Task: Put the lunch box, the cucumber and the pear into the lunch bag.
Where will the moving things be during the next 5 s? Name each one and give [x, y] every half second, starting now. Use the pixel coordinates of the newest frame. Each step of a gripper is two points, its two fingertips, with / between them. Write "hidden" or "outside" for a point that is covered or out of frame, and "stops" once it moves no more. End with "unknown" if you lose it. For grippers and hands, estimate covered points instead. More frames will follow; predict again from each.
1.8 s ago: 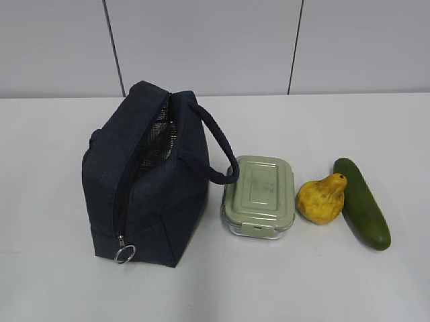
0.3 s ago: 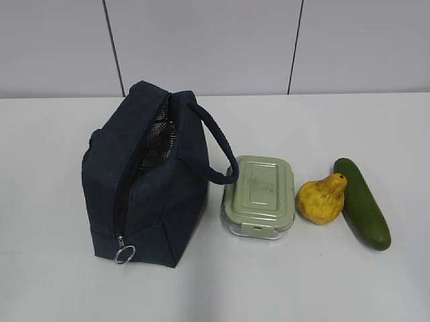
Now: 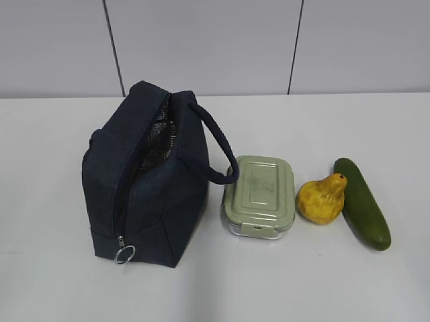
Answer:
robot's left gripper: outside outside [19, 125]/[37, 133] [76, 121]/[94, 124] [80, 123]/[95, 124] [107, 139]/[121, 141] [116, 151]/[116, 151] [115, 149]/[116, 149] stops
robot's right gripper: outside outside/[280, 84] outside [382, 189]/[418, 186] [384, 179]/[416, 179] [369, 190]/[399, 191] [368, 188]/[398, 190] [350, 179]/[378, 181] [358, 180]/[384, 181] [354, 193]/[380, 194] [344, 213]/[368, 214]

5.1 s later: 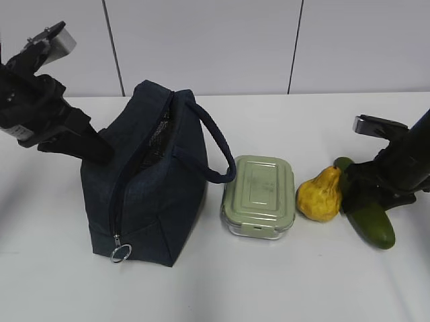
green cucumber: [363, 203] [356, 73] [180, 60] [161, 120] [185, 144] [164, 163] [155, 171] stops
robot's left gripper: [115, 147]/[116, 147] [115, 146]/[116, 146] [114, 133]/[114, 133] [114, 133]/[114, 133] [116, 131]/[117, 131] [118, 130]/[119, 130] [117, 131]/[118, 131] stops
robot's right gripper: [347, 212]/[365, 213] [342, 96]/[361, 99] [160, 62]/[181, 68] [140, 133]/[161, 135] [167, 159]/[188, 160] [148, 154]/[186, 153] [228, 120]/[261, 112] [313, 154]/[348, 142] [319, 162]/[351, 158] [308, 179]/[339, 175] [318, 185]/[329, 183]

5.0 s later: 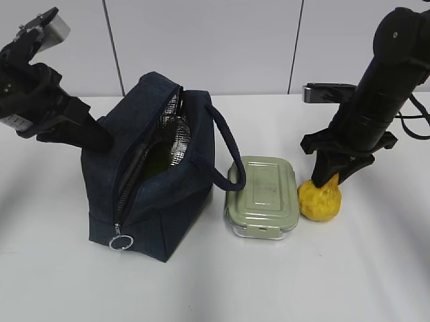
yellow pear: [320, 196] [238, 101] [183, 109] hidden hidden hidden hidden hidden hidden hidden hidden
green-lidded lunch box: [262, 197] [261, 197] [261, 197] [261, 197] [261, 197] [261, 197] [261, 197] [260, 197] [260, 196] [265, 192] [275, 150]
robot's right gripper: [318, 185]/[329, 183] [274, 61]/[284, 63] [162, 94]/[173, 94] [177, 142]/[189, 137] [171, 111]/[201, 106] [269, 153]/[293, 160] [276, 171]/[300, 183] [273, 191]/[295, 203] [271, 196]/[291, 207] [274, 197]/[285, 203] [308, 155]/[319, 162]

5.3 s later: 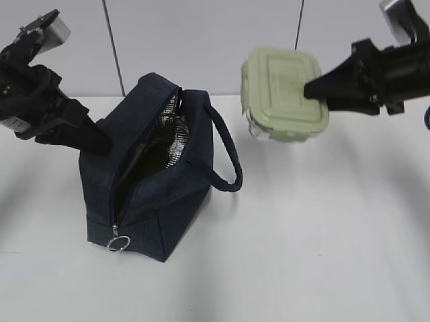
navy lunch bag: [148, 168] [148, 168] [155, 169] [159, 169] [155, 168] [152, 167] [151, 168] stops
yellow pear: hidden hidden [155, 199] [153, 200] [150, 201] [147, 202] [144, 204] stops
green-lidded lunch box: [284, 95] [208, 60] [186, 113] [193, 145] [173, 144] [163, 151] [165, 166] [164, 166] stops
robot's right gripper: [307, 99]/[316, 107] [213, 44]/[226, 53] [195, 111]/[209, 115] [215, 145]/[229, 147] [183, 127]/[197, 130] [159, 139]/[183, 144] [158, 111]/[186, 113] [196, 116]/[221, 115] [199, 131]/[224, 130] [198, 136]/[222, 135] [204, 147]/[206, 147]

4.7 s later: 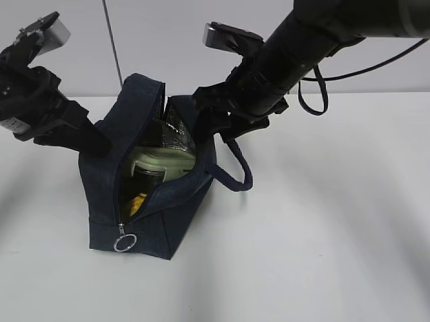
navy lunch bag: [148, 168] [150, 169] [171, 172] [174, 174] [177, 176] stops
green-lidded lunch box: [160, 166] [162, 166] [180, 169] [184, 170] [188, 171] stops
robot's left gripper: [112, 137]/[113, 137] [113, 139]/[114, 139] [123, 138]/[123, 138] [133, 141]/[139, 142] [114, 107]/[132, 111] [65, 57]/[87, 65] [46, 61]/[69, 69] [48, 64]/[69, 72] [49, 68]/[70, 76] stops
robot's right gripper: [196, 140]/[220, 139] [205, 151]/[206, 151] [232, 153]/[232, 153] [224, 150]/[247, 145] [221, 115]/[254, 109] [263, 128]/[297, 120] [282, 109]/[313, 111] [277, 166]/[303, 146] [278, 168]/[305, 150] [272, 172]/[299, 154] [286, 217]/[306, 199]

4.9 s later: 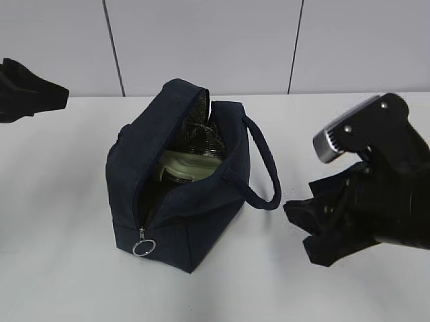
robot's left gripper: [50, 69]/[69, 76] [51, 69]/[68, 75] [53, 68]/[70, 73] [57, 66]/[72, 69] [61, 75]/[76, 78] stops
robot's right gripper: [286, 213]/[310, 194] [250, 210]/[268, 193] [203, 273]/[218, 251] [178, 291]/[192, 264] [138, 306]/[162, 265] [133, 291]/[160, 253] [129, 285]/[156, 249] [129, 275]/[158, 242] [131, 273]/[160, 242] [129, 272]/[159, 241] [125, 275]/[155, 243]

